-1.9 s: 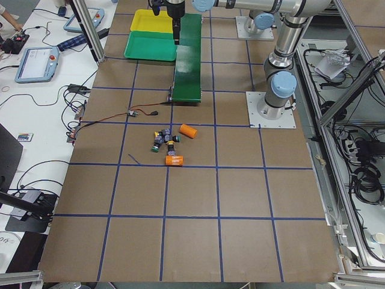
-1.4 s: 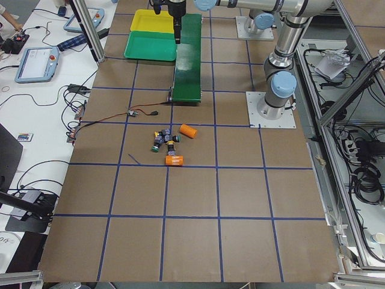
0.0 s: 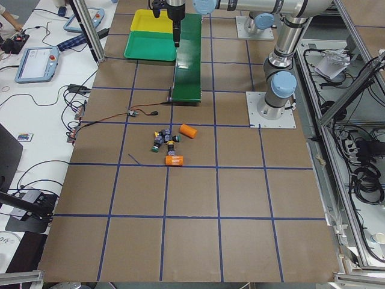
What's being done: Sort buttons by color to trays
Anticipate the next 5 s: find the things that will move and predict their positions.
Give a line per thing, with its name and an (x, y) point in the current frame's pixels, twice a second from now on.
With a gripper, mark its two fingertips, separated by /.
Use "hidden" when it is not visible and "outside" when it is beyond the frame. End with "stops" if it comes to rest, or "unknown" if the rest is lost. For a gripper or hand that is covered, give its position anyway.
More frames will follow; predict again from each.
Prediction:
plain orange cylinder: (188, 131) (188, 131) (188, 131) (188, 131) (188, 130) (187, 129) (186, 128) (185, 118) (185, 102) (185, 86) (186, 79)
robot's left gripper: (177, 47)/(177, 35) (177, 47)/(178, 36) (177, 63)/(178, 50) (175, 99)/(178, 85) (186, 129)/(192, 116) (189, 137)/(197, 125) (187, 135)/(192, 129) (176, 117)/(184, 114) (174, 90)/(182, 88) (180, 84)/(189, 83) (179, 83)/(192, 82)

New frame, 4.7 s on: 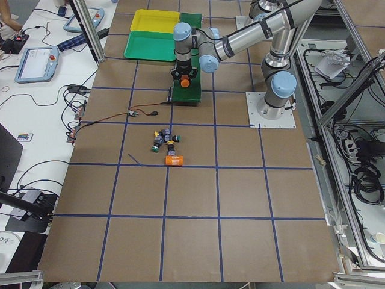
plain orange cylinder: (185, 79) (187, 78) (189, 77) (189, 75) (188, 73) (188, 70) (188, 69) hidden hidden hidden hidden
orange cylinder with white print: (174, 161) (174, 161) (174, 161) (174, 161) (174, 161) (174, 161) (174, 157) (175, 140) (175, 122) (176, 105) (183, 93)
robot's left gripper: (181, 84)/(189, 84) (178, 83)/(193, 81) (173, 89)/(189, 87) (174, 123)/(189, 115) (174, 150)/(181, 136) (173, 164)/(177, 148) (179, 171)/(181, 159) (178, 166)/(181, 158) (174, 140)/(181, 134) (171, 105)/(180, 103) (179, 84)/(188, 84)

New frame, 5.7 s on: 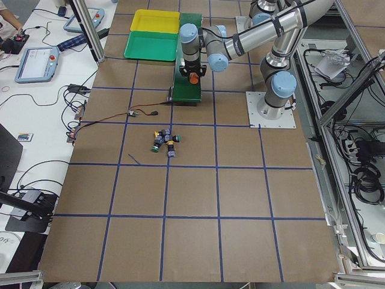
plain orange cylinder: hidden hidden hidden (189, 52) (189, 51) (189, 49) (189, 47) (190, 46) (190, 45) hidden hidden
orange cylinder with white print: (193, 77) hidden hidden hidden (185, 70) (186, 68) (188, 67) (189, 65) (186, 63) (188, 61) (189, 60)
yellow push button: (171, 149) (171, 149) (171, 149) (171, 149) (171, 149) (171, 149) (172, 149) (173, 146) (174, 130) (178, 100) (183, 78)
robot's left gripper: (190, 80)/(199, 80) (182, 79)/(198, 78) (174, 96)/(189, 91) (162, 119)/(174, 109) (150, 138)/(160, 126) (160, 149)/(176, 142) (169, 150)/(182, 146) (171, 149)/(178, 148) (170, 129)/(177, 128) (174, 93)/(181, 93) (182, 78)/(188, 79)

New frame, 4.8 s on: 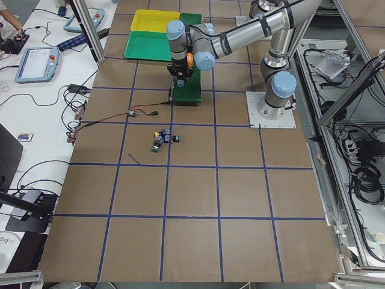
orange cylinder with white print: (189, 60) hidden hidden hidden (188, 53) (189, 51) (189, 50) (189, 48) (189, 46) hidden hidden
yellow push button: (181, 79) (187, 76) hidden hidden hidden hidden (186, 69) (186, 67) (186, 64) hidden hidden
green push button: (157, 144) (157, 144) (157, 144) (157, 144) (157, 144) (157, 144) (157, 143) (158, 136) (158, 129) (169, 107) (181, 84)
robot's left gripper: (180, 80)/(186, 81) (185, 77)/(191, 77) (181, 79)/(193, 80) (173, 92)/(186, 90) (159, 113)/(176, 114) (149, 133)/(165, 137) (152, 141)/(165, 144) (153, 142)/(162, 145) (155, 128)/(164, 130) (165, 94)/(173, 95) (177, 75)/(185, 74)

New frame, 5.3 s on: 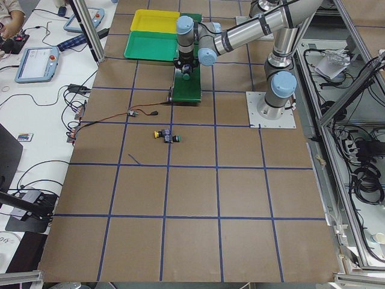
plain orange cylinder: hidden hidden (191, 21) (191, 20) (191, 18) (191, 17) (191, 16) (191, 14) (191, 13) (191, 11) hidden
yellow push button: hidden hidden hidden (187, 54) (187, 53) (188, 51) (188, 49) (188, 48) (188, 46) hidden hidden
green push button: (186, 72) hidden hidden (186, 67) (186, 66) (186, 64) hidden hidden hidden hidden hidden
green push button: (172, 138) (172, 138) (172, 138) (172, 138) (172, 138) (173, 135) (176, 121) (178, 108) (182, 92) (187, 72) (188, 71)
robot's left gripper: (183, 72)/(191, 72) (186, 75)/(198, 74) (177, 91)/(190, 88) (167, 114)/(179, 108) (166, 136)/(177, 126) (171, 144)/(178, 134) (170, 142)/(174, 137) (171, 126)/(177, 123) (177, 91)/(184, 91) (185, 72)/(192, 73) (184, 69)/(194, 70)
robot's right gripper: outside outside outside outside outside (187, 3)/outside (186, 7)/(199, 4) (183, 17)/(196, 14) (180, 26)/(193, 24) (177, 36)/(190, 34) (178, 39)/(191, 37)

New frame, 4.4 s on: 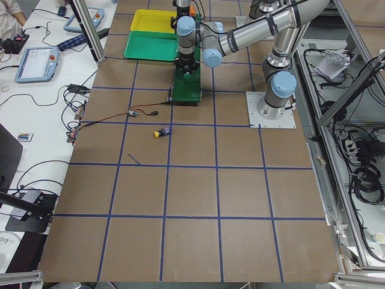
yellow push button: hidden hidden (188, 40) (186, 37) (183, 33) (179, 25) (170, 11) (165, 13) (164, 19) (163, 26) (162, 27)
green push button: (187, 72) (188, 71) (189, 71) (189, 70) (189, 68) (189, 66) (189, 64) (189, 61) hidden hidden hidden
yellow push button: (162, 133) (162, 133) (162, 133) (161, 133) (161, 134) (161, 133) (162, 124) (173, 93) (181, 83) (187, 78) (188, 75)
robot's left gripper: (184, 73)/(191, 74) (185, 68)/(195, 70) (174, 86)/(187, 86) (164, 109)/(177, 114) (162, 125)/(172, 132) (162, 131)/(168, 135) (163, 121)/(170, 124) (173, 91)/(180, 92) (183, 72)/(190, 72) (184, 72)/(194, 71) (177, 58)/(191, 55)
robot's right gripper: (177, 35)/(190, 33) (178, 39)/(191, 37) (180, 42)/(193, 39) (183, 44)/(195, 41) (184, 41)/(190, 40) (174, 28)/(180, 28) (167, 14)/(173, 15) (162, 16)/(168, 17) (160, 20)/(168, 22) (158, 18)/(171, 20) (164, 22)/(177, 23)

